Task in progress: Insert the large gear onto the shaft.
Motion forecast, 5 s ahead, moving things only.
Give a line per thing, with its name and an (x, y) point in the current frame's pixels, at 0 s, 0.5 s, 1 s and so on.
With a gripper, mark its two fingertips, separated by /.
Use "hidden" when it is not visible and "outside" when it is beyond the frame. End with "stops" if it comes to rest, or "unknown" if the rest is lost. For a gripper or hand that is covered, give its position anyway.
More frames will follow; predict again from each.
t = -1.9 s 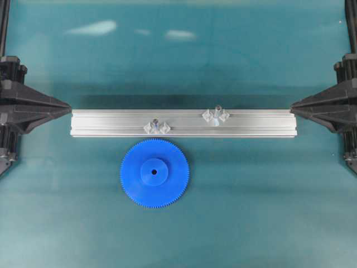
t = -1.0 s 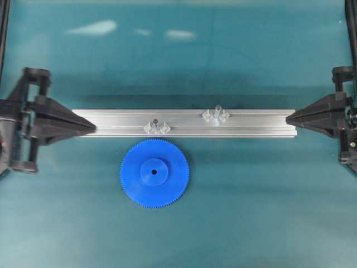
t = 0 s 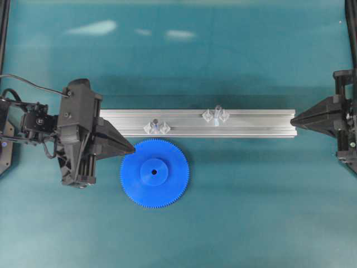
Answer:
robot's left gripper: (129, 151)/(129, 154) (133, 153)/(133, 156) (140, 160)/(140, 162) (150, 168)/(150, 170) (149, 170)/(149, 172) (152, 171)/(152, 174) (155, 173)/(155, 175) (155, 172)/(154, 175) (157, 154)/(155, 190) stops
robot's right gripper: (291, 123)/(291, 121) (292, 124)/(291, 121) (292, 124)/(292, 122) (294, 124)/(294, 122) (295, 125)/(295, 123) (296, 125)/(296, 123) stops

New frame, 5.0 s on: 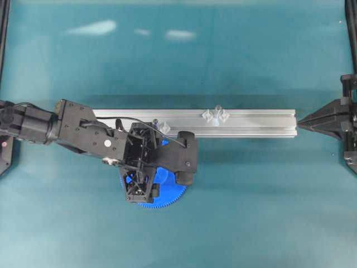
large blue gear: (155, 173) (155, 173) (155, 173) (155, 173) (155, 173) (155, 173) (155, 173) (156, 174) (165, 165) (176, 154) (187, 143)
robot's left gripper: (157, 154)/(155, 191) (158, 156)/(155, 193) (156, 158)/(153, 193) (156, 158)/(153, 194) (155, 158)/(152, 194) (155, 161)/(153, 190) (154, 160)/(152, 190) (156, 159)/(154, 189) (167, 150)/(165, 182) (181, 134)/(177, 167) (190, 121)/(185, 157)

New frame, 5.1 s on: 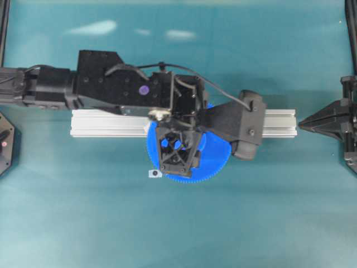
large blue gear: (189, 141) (197, 127) (209, 116) (216, 112) (218, 112) (221, 111) (219, 111) (217, 110) (218, 109) stops
robot's left gripper: (192, 120)/(187, 155) (199, 108)/(193, 143) (214, 97)/(208, 130) (222, 99)/(216, 131) (227, 96)/(221, 127) (229, 97)/(224, 127) (226, 96)/(221, 127) (219, 101)/(214, 131) (223, 106)/(218, 137) (223, 98)/(219, 128) (223, 90)/(220, 121)

